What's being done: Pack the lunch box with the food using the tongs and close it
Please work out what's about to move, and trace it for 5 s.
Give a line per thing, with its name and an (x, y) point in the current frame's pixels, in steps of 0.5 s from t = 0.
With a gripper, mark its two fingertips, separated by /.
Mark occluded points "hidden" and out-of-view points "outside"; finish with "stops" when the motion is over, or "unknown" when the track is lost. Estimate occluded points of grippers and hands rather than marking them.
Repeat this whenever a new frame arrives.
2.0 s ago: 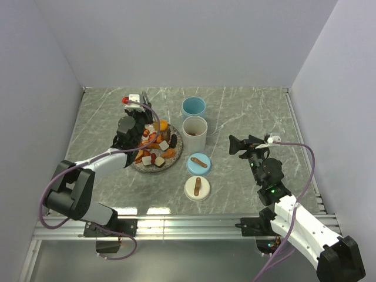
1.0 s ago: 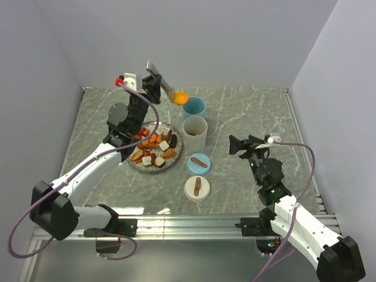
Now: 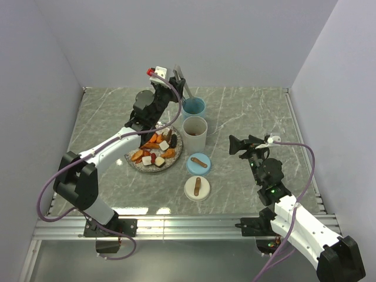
metal tongs: (183, 86) (168, 89) (151, 100) (142, 113) (135, 125) (138, 125) (140, 124) (142, 123) (141, 121) (158, 100) (181, 98)
orange-brown meat strip: (152, 146) (152, 146) (152, 146) (152, 146) (152, 146) (152, 145) (153, 144) (153, 143) (152, 141) (169, 123) (186, 124)
robot's left gripper: (178, 77)/(185, 79) (165, 79)/(172, 81) (147, 110)/(153, 111) (133, 122)/(140, 122) (128, 122)/(136, 121) (128, 121)/(136, 121) (131, 119)/(139, 119) (135, 117)/(140, 117) (133, 115)/(137, 115) (151, 90)/(155, 91) (182, 89)/(186, 91)

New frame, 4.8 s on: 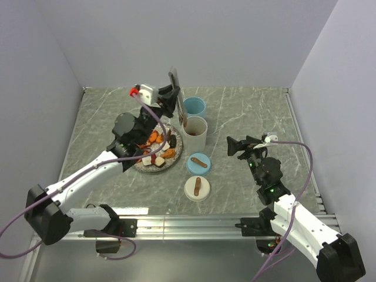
metal tongs: (178, 96) (189, 101) (188, 100) (162, 104) (161, 119) (159, 125) (158, 125) (158, 120) (168, 100) (185, 76) (194, 77)
orange-brown meat strip: (184, 122) (190, 129) hidden hidden hidden hidden hidden hidden hidden hidden hidden
white food cube: (164, 146) (164, 146) (164, 146) (164, 146) (164, 146) (164, 146) (164, 146) (164, 141) (173, 123) (188, 101) (193, 101)
robot's left gripper: (175, 85)/(179, 87) (187, 90)/(191, 92) (184, 88)/(191, 91) (150, 100)/(160, 101) (153, 113)/(162, 114) (152, 116)/(162, 117) (152, 117)/(160, 118) (154, 117)/(159, 117) (158, 90)/(163, 91) (185, 65)/(190, 67) (191, 66)/(198, 69)

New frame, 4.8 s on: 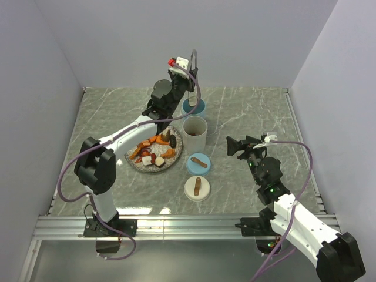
metal tongs: (194, 76) (193, 79) (166, 89) (152, 126) (151, 136) (151, 135) (151, 135) (151, 135) (152, 131) (159, 113) (177, 103)
dark red sausage: (153, 158) (153, 158) (153, 158) (153, 158) (157, 154) (159, 154) (159, 155) (159, 155) (161, 150) (170, 132) (186, 126)
robot's left gripper: (192, 66)/(197, 68) (190, 68)/(198, 71) (160, 73)/(169, 75) (146, 122)/(153, 123) (147, 128)/(150, 128) (148, 128)/(151, 128) (142, 124)/(150, 125) (146, 128)/(153, 128) (148, 128)/(152, 128) (151, 110)/(155, 110) (173, 92)/(177, 93)

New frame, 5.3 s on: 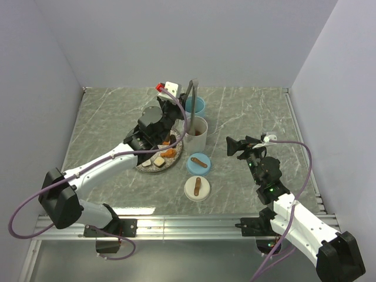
metal tongs: (192, 106) (177, 165) (177, 167) (177, 167) (177, 167) (176, 167) (171, 171) (167, 149) (159, 143) (161, 150) (161, 150)
white lid with brown strap: (197, 188) (198, 192) (199, 192) (199, 192) (198, 193) (196, 195) (186, 210) stops
robot's left gripper: (185, 94)/(186, 94) (186, 92)/(188, 92) (159, 112)/(173, 113) (155, 133)/(175, 129) (159, 144)/(176, 138) (162, 147)/(172, 145) (164, 143)/(171, 141) (155, 128)/(163, 126) (150, 125)/(160, 125) (156, 123)/(166, 127) (156, 127)/(167, 130)

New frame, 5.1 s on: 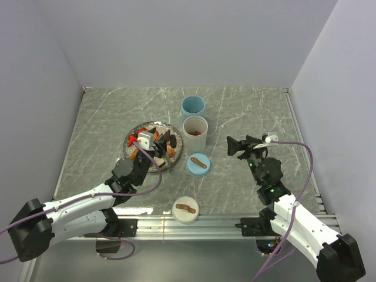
metal tongs: (161, 150) (161, 150) (160, 150) (156, 149) (157, 146) (163, 144) (167, 142) (168, 141) (167, 137) (172, 113) (188, 90)
orange fried chicken piece: (169, 153) (169, 153) (169, 153) (169, 153) (169, 153) (168, 153) (167, 153) (166, 153) (165, 149) (171, 128) (185, 107)
robot's left gripper: (156, 127)/(167, 131) (159, 132)/(169, 136) (161, 134)/(169, 137) (158, 129)/(164, 131) (161, 124)/(167, 127) (172, 120)/(179, 124) (173, 118)/(180, 122) (175, 120)/(181, 124) (175, 120)/(180, 123) (173, 95)/(179, 98) (195, 67)/(201, 70)

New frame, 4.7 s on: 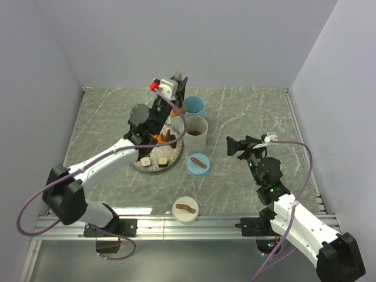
metal tongs: (177, 95) (197, 85) (200, 81) (195, 82) (174, 86) (166, 108) (158, 129) (157, 136) (158, 139) (159, 138) (157, 133)
orange fried chicken piece: (177, 112) (192, 104) (196, 101) (196, 110) stops
robot's left gripper: (181, 74)/(187, 77) (203, 66)/(209, 69) (206, 63)/(212, 67) (202, 65)/(209, 69) (167, 61)/(175, 63) (153, 104)/(160, 104) (154, 116)/(162, 116) (152, 119)/(161, 119) (153, 126)/(162, 126) (155, 126)/(161, 126) (153, 122)/(159, 122)

